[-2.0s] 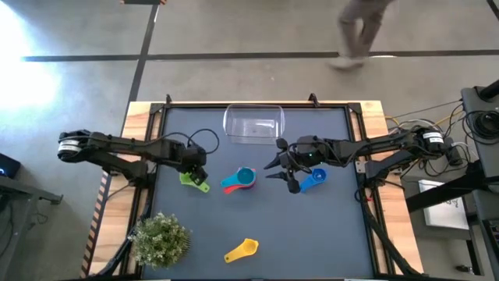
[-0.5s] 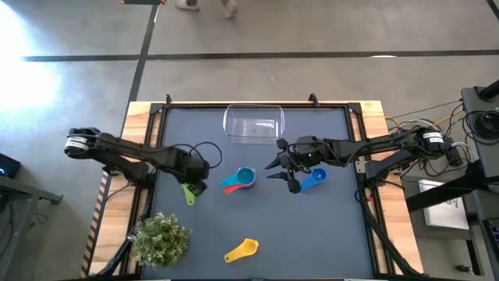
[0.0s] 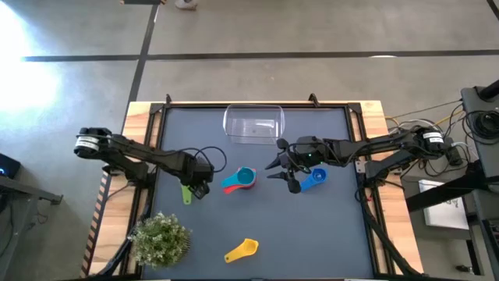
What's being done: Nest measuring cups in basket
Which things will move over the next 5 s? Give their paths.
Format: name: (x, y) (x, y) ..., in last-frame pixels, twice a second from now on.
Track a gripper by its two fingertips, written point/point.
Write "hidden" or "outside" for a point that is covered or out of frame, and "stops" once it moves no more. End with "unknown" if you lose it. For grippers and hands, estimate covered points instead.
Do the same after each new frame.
green measuring cup: (186, 188) (196, 180) (221, 177) (233, 178) (237, 180) stops
blue measuring cup: (314, 179) (314, 179) (314, 179) (314, 179) (314, 179) (314, 179) (314, 179) (307, 175) (298, 169) (289, 164) (251, 175)
robot's left gripper: (192, 181)/(196, 186) (208, 179)/(208, 179) (229, 171)/(229, 171) (242, 176)/(242, 176) (245, 176)/(245, 181) (236, 167)/(237, 176) (220, 162)/(221, 171) (219, 164)/(220, 173) (221, 167)/(222, 175) (219, 167)/(220, 175) (210, 164)/(211, 172)
robot's right gripper: (267, 176)/(265, 169) (269, 176)/(268, 170) (282, 166)/(282, 160) (286, 164)/(286, 157) (285, 163)/(285, 157) (289, 166)/(289, 160) (310, 177)/(311, 171) (319, 187)/(319, 181) (321, 184)/(321, 181) (292, 175)/(292, 175) (251, 180)/(251, 180)

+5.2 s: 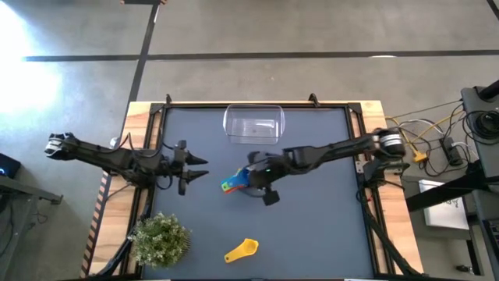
robot's left gripper: (208, 163)/(209, 171) (208, 164)/(209, 172) (209, 164)/(210, 173) (209, 164)/(210, 173) (210, 165)/(211, 174) (211, 167)/(212, 175) (212, 167)/(212, 175) (212, 167)/(213, 175) (212, 167)/(213, 175) (213, 169)/(213, 177) (213, 173)/(214, 181)
robot's right gripper: (247, 185)/(247, 185) (245, 184)/(245, 184) (246, 182)/(245, 179) (248, 183)/(246, 177) (252, 179)/(250, 175) (249, 183)/(248, 180) (248, 217)/(247, 214) (249, 233)/(246, 229) (248, 236)/(243, 226) (244, 245)/(240, 235) (250, 243)/(247, 236)

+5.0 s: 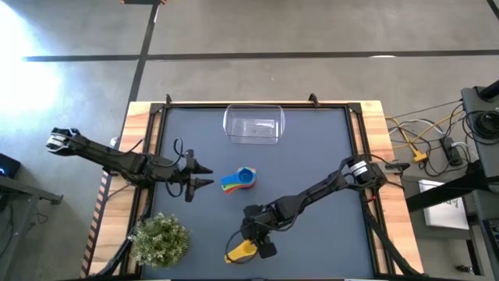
yellow measuring cup: (242, 250) (250, 247) (251, 250) (250, 251) (252, 249) (247, 220) (240, 184) (240, 179) stops
robot's left gripper: (213, 173)/(214, 181) (214, 173)/(215, 181) (214, 173)/(214, 181) (214, 173)/(214, 181) (214, 173)/(214, 181) (214, 173)/(214, 181) (214, 174)/(214, 182) (214, 174)/(214, 182) (215, 175)/(216, 183) (227, 175)/(228, 183) (233, 169)/(238, 185)
robot's right gripper: (250, 243)/(247, 236) (253, 235)/(252, 235) (253, 238)/(252, 236) (253, 238)/(250, 230) (253, 236)/(252, 234) (246, 207)/(246, 207) (247, 166)/(247, 166) (248, 170)/(249, 168) (250, 167)/(251, 163) (263, 169)/(264, 166) (272, 166)/(273, 163)

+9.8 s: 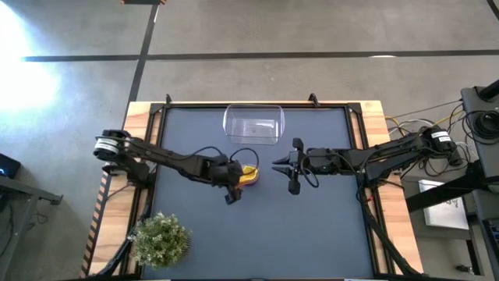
green measuring cup: (243, 176) (243, 176) (243, 176) (243, 176) (244, 175) (246, 175) (244, 159) (243, 144) (249, 128) (254, 116) (255, 119)
blue measuring cup: (243, 175) (243, 175) (243, 175) (243, 175) (244, 175) (246, 174) (244, 158) (242, 143) (249, 127) (253, 115) (254, 119)
yellow measuring cup: (243, 175) (243, 173) (243, 173) (243, 173) (243, 173) (245, 173) (243, 157) (241, 141) (247, 125) (251, 113) (252, 117)
teal measuring cup: (243, 176) (243, 176) (243, 176) (243, 176) (244, 176) (246, 176) (245, 160) (244, 144) (250, 128) (255, 116) (255, 120)
red measuring cup: (244, 178) (244, 178) (244, 178) (244, 178) (245, 178) (246, 177) (246, 162) (246, 146) (251, 130) (256, 118) (256, 122)
robot's left gripper: (235, 172)/(242, 190) (235, 172)/(242, 189) (233, 176)/(237, 186) (232, 177)/(234, 185) (232, 178)/(234, 184) (235, 176)/(236, 182) (235, 168)/(237, 174) (232, 143)/(233, 149) (233, 120)/(234, 126) (247, 115)/(247, 121) (246, 117)/(246, 123)
robot's right gripper: (272, 167)/(272, 163) (272, 167)/(273, 164) (272, 167)/(273, 164) (272, 167)/(273, 164) (272, 167)/(273, 164) (272, 167)/(273, 164) (271, 163)/(271, 160) (270, 153)/(270, 150) (272, 142)/(272, 138) stops

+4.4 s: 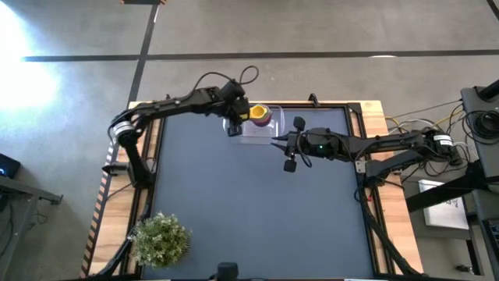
green measuring cup: (254, 115) (255, 119) (255, 123) stops
blue measuring cup: (253, 114) (254, 118) (254, 122) stops
yellow measuring cup: (251, 112) (252, 116) (253, 120) stops
teal measuring cup: (255, 116) (255, 119) (255, 123) stops
red measuring cup: (256, 117) (256, 121) (256, 125) stops
robot's left gripper: (243, 115)/(243, 121) (246, 117)/(246, 122) (246, 120)/(246, 126) (246, 123)/(247, 129) (245, 122)/(246, 130) (248, 115)/(247, 123) (225, 109)/(226, 113) (194, 124)/(194, 126) (172, 135)/(172, 137) (172, 137)/(172, 137) (186, 142)/(186, 142)
robot's right gripper: (271, 142)/(272, 138) (272, 143)/(273, 139) (272, 142)/(273, 139) (272, 142)/(273, 139) (272, 142)/(273, 139) (273, 143)/(274, 139) (291, 147)/(291, 144) (308, 140)/(308, 140) (310, 141)/(310, 141) (308, 147)/(308, 147) (306, 152)/(306, 152)

